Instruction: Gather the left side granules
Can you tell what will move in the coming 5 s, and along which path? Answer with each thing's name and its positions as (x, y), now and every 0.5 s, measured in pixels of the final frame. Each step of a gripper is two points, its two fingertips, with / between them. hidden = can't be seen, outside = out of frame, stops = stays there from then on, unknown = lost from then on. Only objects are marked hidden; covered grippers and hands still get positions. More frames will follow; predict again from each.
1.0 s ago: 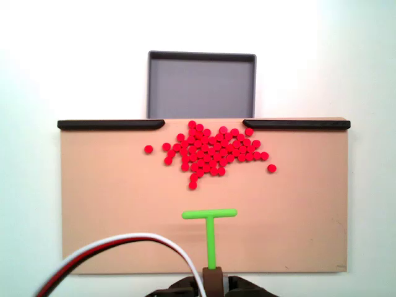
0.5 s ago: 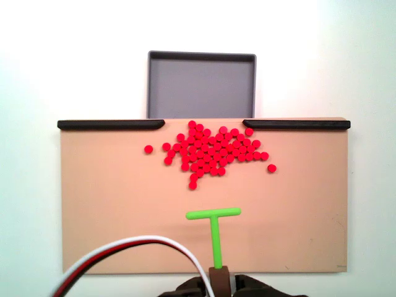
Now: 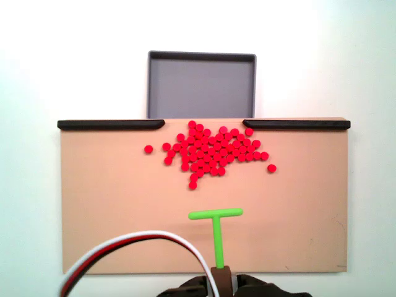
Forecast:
green T-shaped pusher with brown handle: (218, 249) (215, 248) (212, 248) (200, 243) (167, 223) (133, 203) (103, 199) (101, 176) (106, 171) (111, 165) (116, 159)
black robot gripper: (207, 278)/(235, 277) (204, 277)/(231, 276) (201, 277)/(229, 276) (184, 268)/(209, 271) (142, 238)/(160, 250) (101, 209)/(111, 228) (71, 193)/(74, 217) (71, 166)/(71, 188) (77, 161)/(77, 182) (82, 155)/(83, 176) (88, 150)/(89, 170)

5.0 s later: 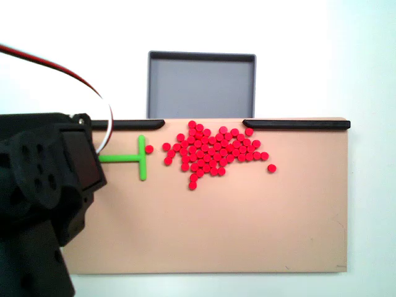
green T-shaped pusher with brown handle: (116, 159) (145, 152) (158, 149) (168, 148) (168, 148) (162, 157) (136, 181) (129, 198) (193, 239) (214, 244) (216, 241)
pile of red granules: (211, 152) (212, 152) (215, 152) (219, 153) stops
black robot gripper: (88, 150)/(89, 170) (121, 142)/(122, 162) (136, 139)/(136, 160) (146, 137)/(146, 158) (146, 138)/(146, 158) (140, 146)/(140, 167) (109, 174)/(111, 195) (99, 208)/(114, 227) (179, 267)/(207, 267) (202, 272)/(230, 271) (202, 269)/(230, 269)

